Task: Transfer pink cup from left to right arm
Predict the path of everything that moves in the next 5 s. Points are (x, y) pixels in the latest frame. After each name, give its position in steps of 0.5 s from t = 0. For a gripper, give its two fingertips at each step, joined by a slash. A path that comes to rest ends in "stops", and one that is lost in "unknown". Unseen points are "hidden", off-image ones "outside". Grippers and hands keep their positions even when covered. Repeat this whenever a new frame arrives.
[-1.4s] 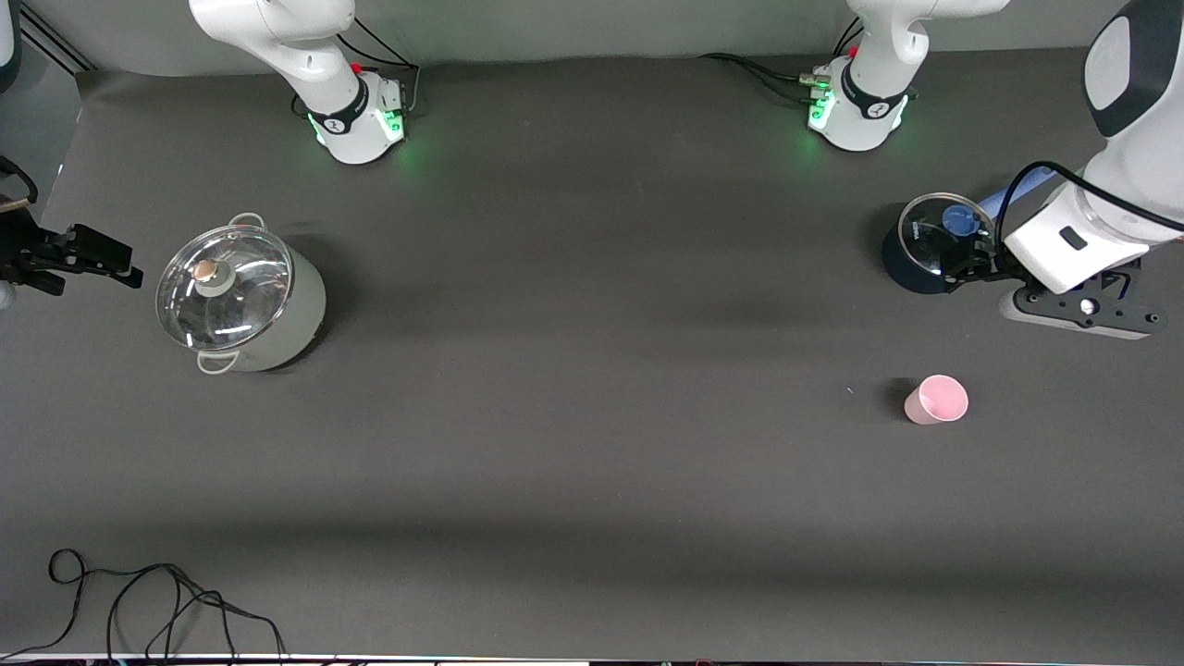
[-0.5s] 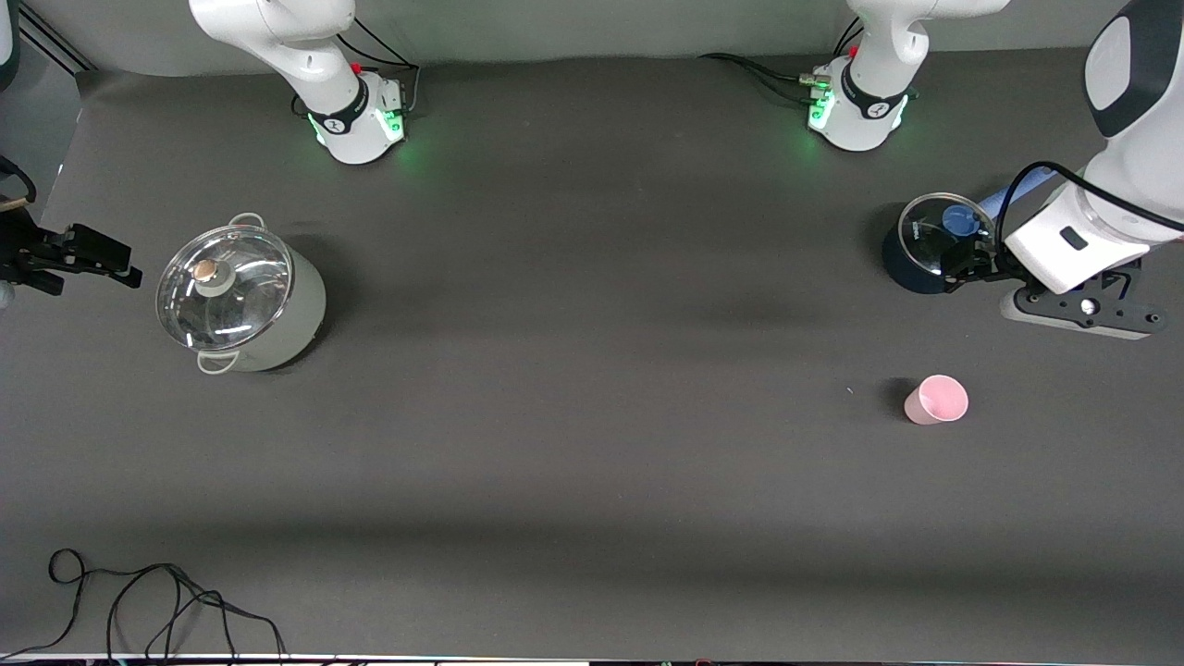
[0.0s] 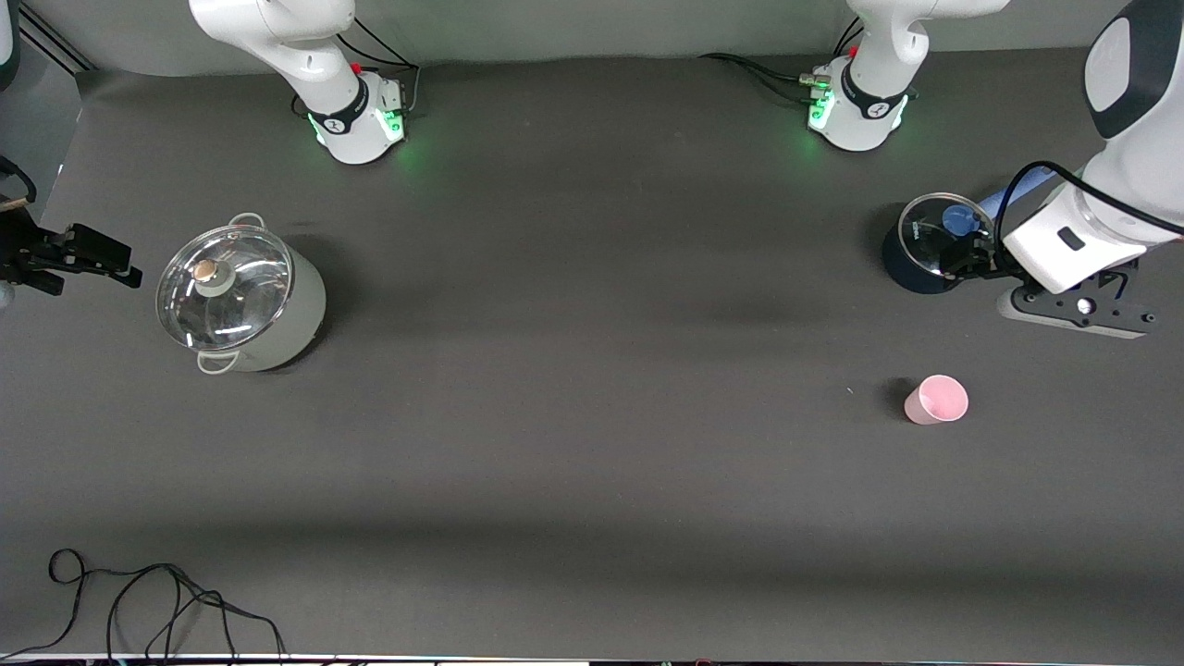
robot's left gripper: (948, 283)/(1024, 296) (966, 271)/(1035, 308) (1036, 259)/(1072, 325) (1070, 264)/(1084, 331) (1077, 294)/(1087, 355) (1026, 331)/(1037, 383) (982, 347)/(997, 396) (959, 357)/(975, 404) (938, 370)/(954, 418) (916, 388)/(934, 437) (905, 394)/(922, 441)

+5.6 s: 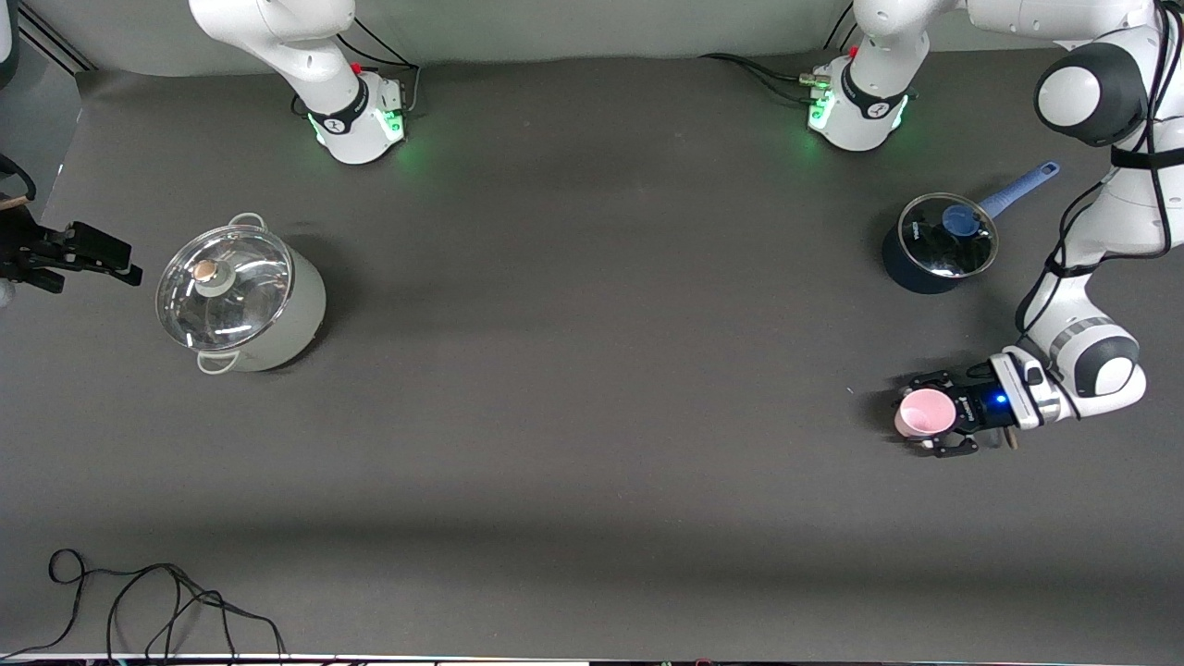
pink cup: (925, 414) (869, 435) (800, 449) (707, 447) (613, 445) (543, 409) (496, 372) (482, 363) stops
robot's left gripper: (891, 407)/(903, 440) (841, 418)/(850, 454) (759, 449)/(766, 490) (651, 470)/(665, 513) (578, 448)/(597, 490) (516, 407)/(537, 447) (471, 369)/(491, 408) (456, 361)/(476, 401) stops
robot's right gripper: (64, 285)/(136, 279) (64, 285)/(136, 279) (64, 279)/(136, 277) (72, 253)/(123, 284) (78, 250)/(122, 288) (84, 251)/(129, 288) (101, 260)/(148, 296) (200, 279)/(242, 320) (334, 260)/(375, 306) (387, 263)/(427, 311) (410, 300)/(447, 350)

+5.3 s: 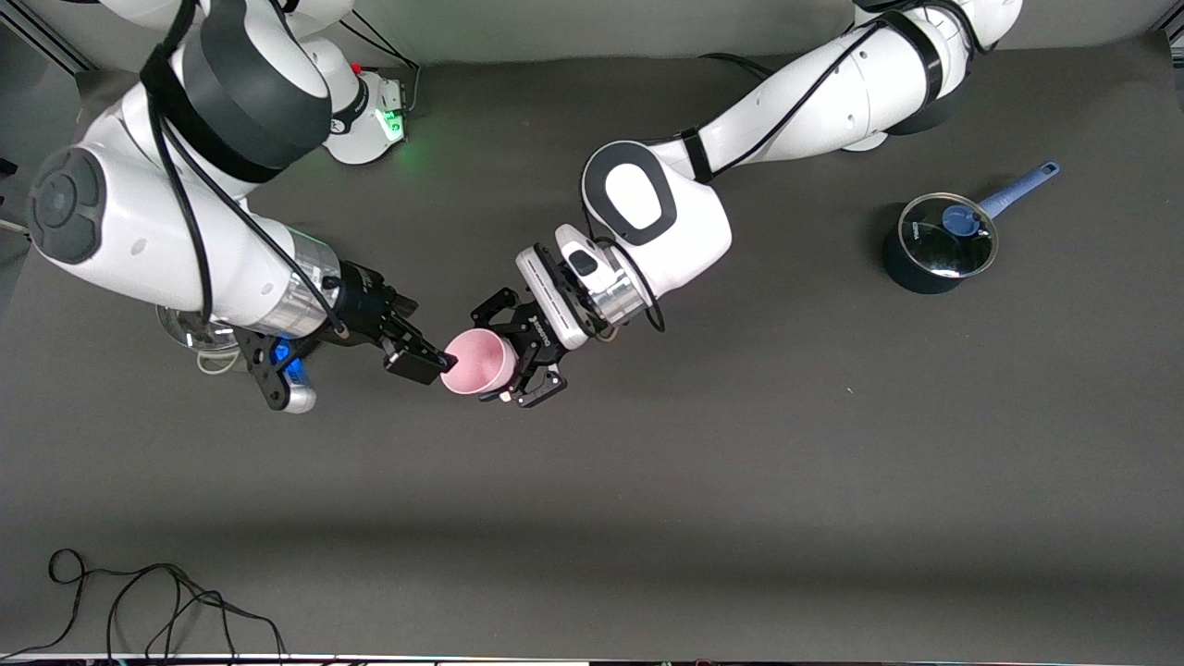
pink cup: (479, 363) (479, 363) (479, 363) (479, 364) (479, 365) (479, 367) (455, 389) (364, 433) (229, 460) (155, 434) (122, 424)
robot's left gripper: (454, 361)/(475, 401) (454, 361)/(475, 401) (454, 361)/(475, 401) (453, 361)/(474, 401) (453, 361)/(474, 401) (457, 354)/(489, 414) (464, 364)/(498, 424) (492, 394)/(524, 457) (596, 427)/(614, 500) (765, 395)/(762, 465) (894, 342)/(891, 414)
robot's right gripper: (415, 312)/(451, 363) (426, 314)/(461, 364) (437, 318)/(472, 369) (453, 331)/(470, 357) (462, 341)/(463, 343) (462, 342)/(464, 343) (442, 365)/(443, 367) (349, 414)/(350, 416) (195, 444)/(196, 446) (49, 419)/(51, 419) (87, 422)/(89, 422)

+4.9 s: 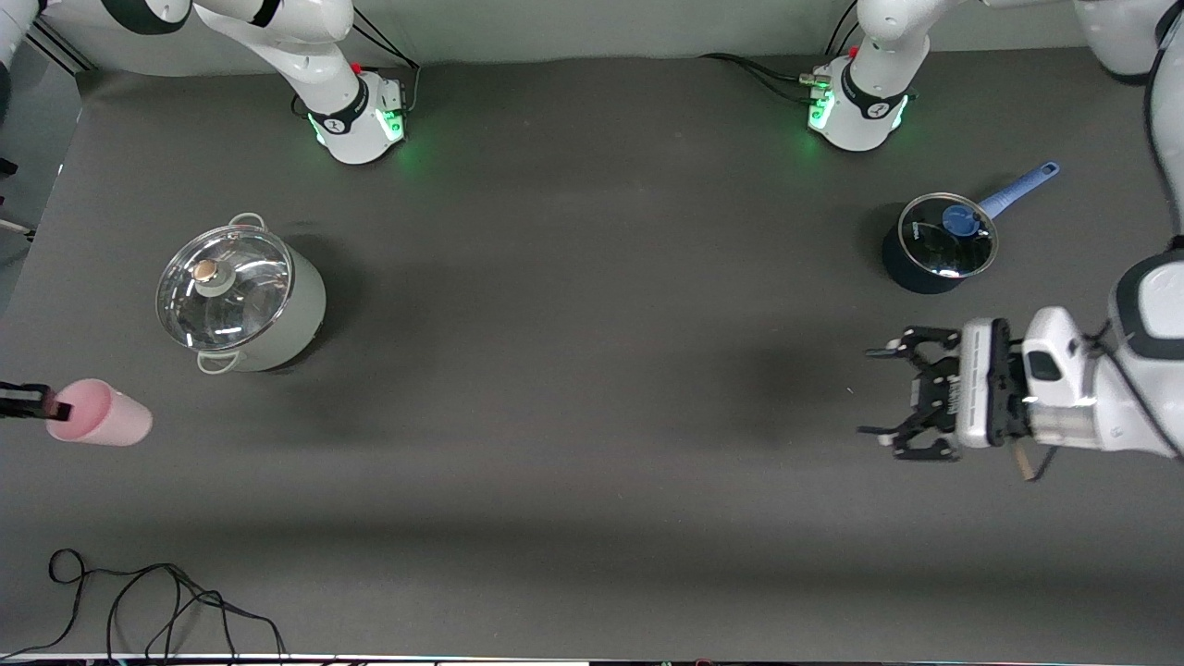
pink cup: (100, 414) (178, 447) (218, 462) (233, 461) stops
robot's left gripper: (864, 356)/(858, 427) (962, 277)/(979, 355) (1011, 260)/(1077, 316) (1008, 281)/(1086, 307) (983, 303)/(1056, 322) (982, 305)/(1055, 323) (967, 312)/(1042, 326) (958, 316)/(1038, 325) (955, 313)/(1037, 321) (947, 301)/(1027, 309) (961, 272)/(1043, 282)
robot's right gripper: (62, 412)/(64, 412) (152, 452)/(154, 452) (192, 463)/(194, 463) (206, 463)/(207, 462) (186, 465)/(217, 461) (153, 452)/(204, 444) (70, 407)/(130, 396) (56, 359)/(119, 346) (87, 333)/(150, 322) (72, 324)/(143, 317) (74, 312)/(145, 310)

